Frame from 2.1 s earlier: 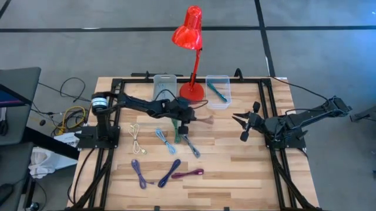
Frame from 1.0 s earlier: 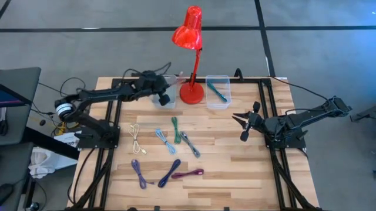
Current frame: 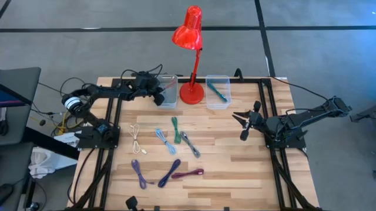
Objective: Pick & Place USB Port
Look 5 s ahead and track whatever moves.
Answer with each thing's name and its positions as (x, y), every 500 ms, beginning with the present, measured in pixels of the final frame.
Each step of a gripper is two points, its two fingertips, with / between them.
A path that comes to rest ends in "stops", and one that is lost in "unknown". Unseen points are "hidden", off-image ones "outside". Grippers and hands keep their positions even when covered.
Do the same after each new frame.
robot's left gripper: (163, 90)/(163, 90) (164, 89)/(166, 91) (175, 98)/(176, 100) stops
robot's right gripper: (233, 115)/(234, 113) (233, 115)/(234, 113) (233, 115)/(234, 113) (225, 123)/(226, 121) (212, 132)/(212, 129) (202, 134)/(203, 131) (198, 139)/(200, 132) (192, 143)/(196, 137) (189, 146)/(193, 140) (190, 149)/(194, 142) (192, 145)/(193, 145)

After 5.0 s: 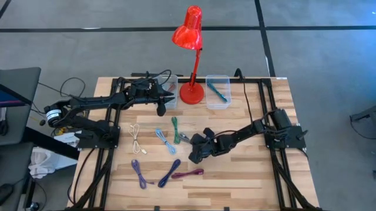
gray coiled USB cable: (190, 142) (192, 139) (199, 122) (207, 113) (213, 102) (214, 98) (215, 93) (216, 89) (216, 90) (217, 91) (218, 92)
robot's right gripper: (192, 145)/(193, 145) (195, 141)/(195, 140) (202, 125)/(202, 125) (211, 115)/(211, 115) (216, 104)/(216, 104) (217, 93)/(217, 92) (215, 90)/(216, 90) (216, 91)/(216, 90) (217, 90)/(217, 90) (215, 89)/(217, 86) (213, 92)/(214, 89)

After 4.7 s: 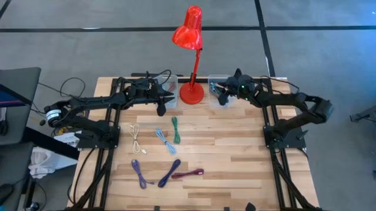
robot's left gripper: (174, 95)/(175, 98) (174, 95)/(175, 98) (175, 98)/(176, 101) (176, 101)/(177, 105) stops
robot's right gripper: (214, 87)/(216, 84) (211, 102)/(212, 99) (209, 124)/(209, 121) (207, 147)/(207, 143) (202, 161)/(202, 157) (203, 165)/(202, 162) (198, 160)/(197, 155) (199, 162)/(198, 153) (197, 155)/(197, 146) (203, 172)/(201, 164) (201, 179)/(198, 172)

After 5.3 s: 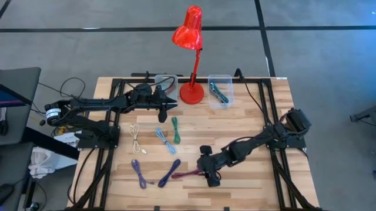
maroon coiled USB cable: (188, 173) (188, 173) (188, 172) (187, 162) (187, 153) (189, 142) (195, 128) (199, 114) (202, 103) (211, 86) (215, 88)
robot's right gripper: (199, 175)/(197, 167) (198, 175)/(197, 167) (194, 175)/(193, 171) (192, 171)/(192, 170) (191, 158)/(191, 158) (195, 145)/(195, 144) (200, 131)/(200, 130) (204, 118)/(204, 117) (206, 106)/(207, 106) (214, 92)/(214, 91) (223, 91)/(223, 90)

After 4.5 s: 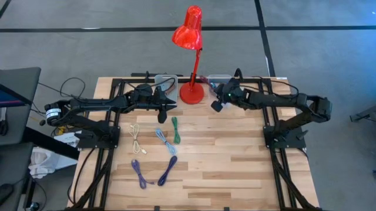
maroon coiled USB cable: (211, 86) (215, 88) (219, 90) (221, 91) stops
robot's left gripper: (176, 103)/(177, 106) (176, 103)/(177, 106) (176, 103)/(177, 106) (176, 103)/(177, 107) (175, 114)/(175, 117) (176, 116)/(176, 119) (176, 115)/(177, 118) (175, 116)/(176, 119) (174, 125)/(177, 129) (175, 128)/(178, 130) (179, 129)/(182, 131)
robot's right gripper: (214, 92)/(214, 91) (223, 91)/(223, 90) (223, 94)/(225, 92) (221, 96)/(223, 93) (213, 102)/(215, 98) (213, 102)/(215, 99) (212, 103)/(214, 99) (212, 102)/(214, 99) (213, 103)/(215, 99) stops

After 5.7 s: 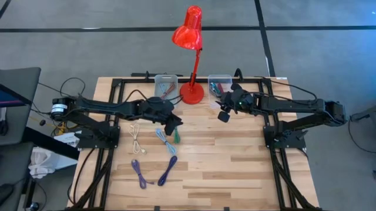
green coiled USB cable: (176, 130) (176, 130) (176, 130) (176, 130) (176, 130) (179, 129) (181, 129) (182, 129) (183, 127) (184, 124) (185, 120)
robot's left gripper: (181, 120)/(183, 123) (181, 116)/(183, 119) (175, 118)/(179, 121) (175, 122)/(180, 126) (170, 124)/(176, 127) (173, 128)/(178, 131) (177, 127)/(181, 129) (180, 127)/(184, 129) (181, 128)/(183, 129) (185, 124)/(185, 124) (186, 115)/(186, 116)

